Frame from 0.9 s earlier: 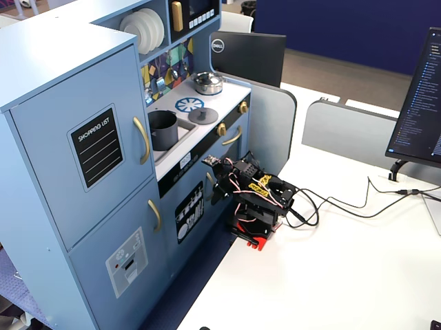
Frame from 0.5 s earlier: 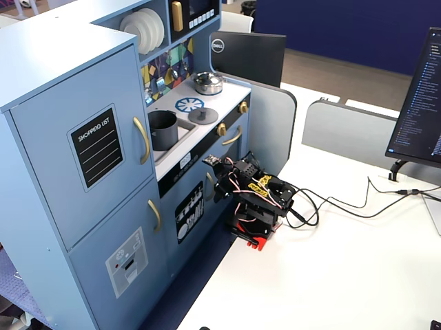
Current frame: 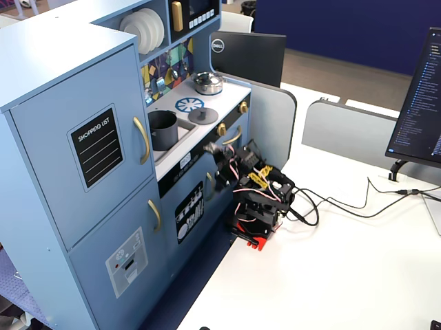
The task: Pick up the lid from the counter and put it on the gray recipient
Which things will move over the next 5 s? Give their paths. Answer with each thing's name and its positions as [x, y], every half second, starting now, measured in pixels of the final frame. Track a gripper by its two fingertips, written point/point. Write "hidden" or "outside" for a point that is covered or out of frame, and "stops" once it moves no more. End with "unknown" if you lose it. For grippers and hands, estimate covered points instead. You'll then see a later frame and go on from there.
gray lid with knob: [203, 115] [203, 115] [203, 115] [203, 115] [203, 117] [203, 117] [203, 115] [189, 99] [172, 104] [162, 113] [160, 116]
black robot gripper: [215, 192]/[217, 190] [206, 144]/[209, 142] [210, 118]/[216, 116] [201, 114]/[216, 110] [195, 114]/[211, 109] [195, 114]/[208, 109] [197, 112]/[204, 109] [185, 97]/[190, 94] [169, 102]/[173, 99] [157, 112]/[162, 108] [153, 116]/[160, 111]

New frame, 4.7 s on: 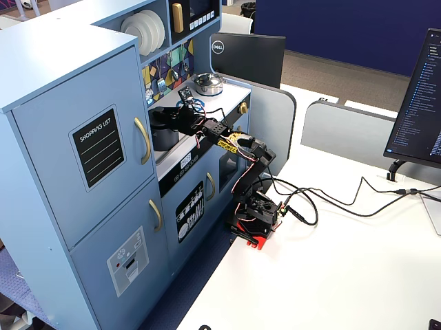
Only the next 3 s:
black robot gripper: [153, 115]/[158, 111] [153, 117]/[161, 111] [152, 119]/[164, 111] [152, 124]/[163, 115] [199, 152]/[203, 146] [214, 201]/[216, 200] [214, 199]/[216, 197]

